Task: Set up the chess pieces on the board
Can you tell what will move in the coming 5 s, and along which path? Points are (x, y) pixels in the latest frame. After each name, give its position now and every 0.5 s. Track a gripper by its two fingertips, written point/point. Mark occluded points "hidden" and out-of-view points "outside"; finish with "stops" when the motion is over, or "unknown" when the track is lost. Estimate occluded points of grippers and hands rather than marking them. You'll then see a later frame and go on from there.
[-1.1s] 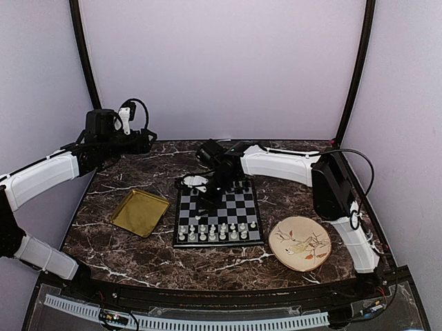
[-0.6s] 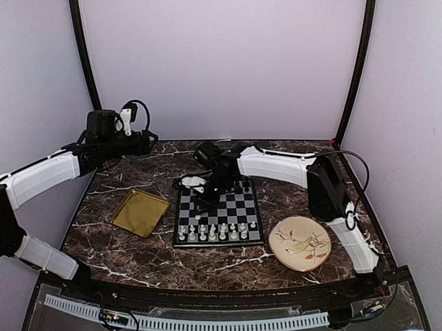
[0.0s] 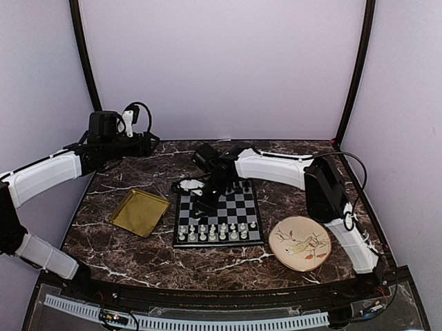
white chess piece: hidden (198, 218) (200, 217) (227, 204) (255, 222) (253, 225) (253, 229) (253, 233) stops
robot's left gripper: (142, 140)/(159, 140) (143, 141)/(160, 141) (144, 142)/(160, 142) (145, 144)/(161, 144) (146, 147)/(162, 147) (146, 148)/(162, 148) (146, 148)/(163, 149) (147, 149)/(163, 149) (147, 149)/(163, 149) (147, 148)/(163, 149) (144, 143)/(160, 146)
robot's right gripper: (194, 218)/(197, 210) (196, 217)/(197, 213) (198, 215)/(198, 213) (227, 199)/(227, 197) (255, 221)/(255, 218) (252, 224)/(252, 222) (252, 229)/(252, 227) (252, 231)/(252, 229) (253, 232)/(253, 229) (254, 226)/(254, 218) (284, 159)/(291, 150)

